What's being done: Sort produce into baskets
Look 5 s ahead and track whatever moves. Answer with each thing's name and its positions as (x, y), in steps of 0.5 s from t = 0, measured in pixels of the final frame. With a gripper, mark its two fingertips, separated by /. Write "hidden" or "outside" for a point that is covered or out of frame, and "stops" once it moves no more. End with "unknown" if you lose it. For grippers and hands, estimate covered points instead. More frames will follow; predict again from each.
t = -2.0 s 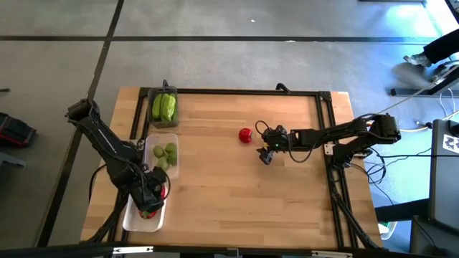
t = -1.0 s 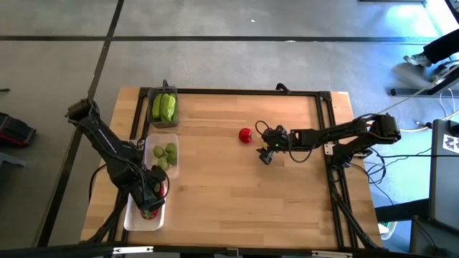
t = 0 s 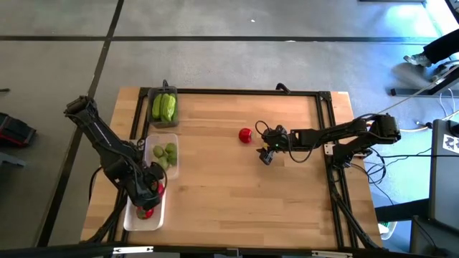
red tomato: (246, 135) (246, 135) (246, 135) (246, 135) (246, 135) (246, 135) (244, 136) (240, 143) (231, 153) (227, 156) (227, 156)
robot's left gripper: (154, 183)/(159, 196) (149, 179)/(154, 195) (150, 178)/(155, 195) (166, 170)/(171, 186) (168, 167)/(175, 183) (169, 166)/(175, 183) (169, 165)/(176, 181) (185, 161)/(190, 179) (196, 153)/(201, 171) (205, 151)/(210, 169) (212, 151)/(218, 165)
robot's right gripper: (257, 149)/(264, 140) (257, 149)/(264, 140) (257, 149)/(263, 140) (248, 141)/(254, 131) (246, 133)/(253, 124) (242, 137)/(248, 128) (241, 138)/(246, 132) (239, 143)/(242, 137) (231, 157)/(232, 147) (228, 158)/(228, 148) (228, 161)/(228, 151)

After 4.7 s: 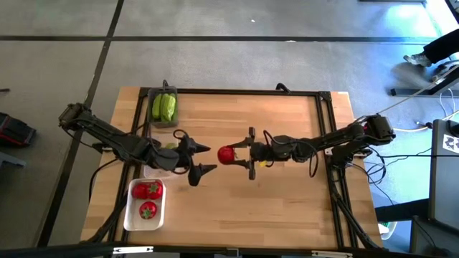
red tomato: (227, 156) (227, 156) (226, 158) (227, 160) (209, 172) (180, 193) (158, 206) (143, 211) hidden hidden hidden
robot's left gripper: (210, 150)/(216, 167) (214, 150)/(220, 164) (226, 152)/(230, 165) (228, 155)/(232, 166) (214, 164)/(215, 178) (184, 188)/(185, 202) (140, 204)/(148, 215) (135, 208)/(143, 221) (135, 205)/(140, 219) (135, 205)/(140, 219) (129, 207)/(133, 226)
robot's right gripper: (228, 159)/(228, 148) (228, 161)/(228, 150) (228, 163)/(228, 152) (228, 164)/(228, 152) (236, 179)/(236, 162) (248, 177)/(249, 163) stops

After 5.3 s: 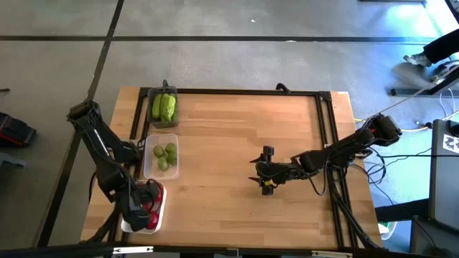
robot's left gripper: (140, 204)/(145, 223) (164, 195)/(170, 210) (183, 170)/(187, 185) (197, 153)/(197, 157) (205, 143)/(205, 143) (198, 134)/(198, 135) (187, 136)/(187, 137) (182, 136)/(182, 137) (180, 132)/(180, 133) stops
robot's right gripper: (250, 177)/(250, 163) (249, 177)/(250, 163) (249, 176)/(250, 162) (255, 160)/(256, 152) (255, 139)/(255, 139) (256, 127)/(256, 127) (260, 126)/(260, 126) (274, 125)/(274, 125) (287, 128)/(287, 128) stops

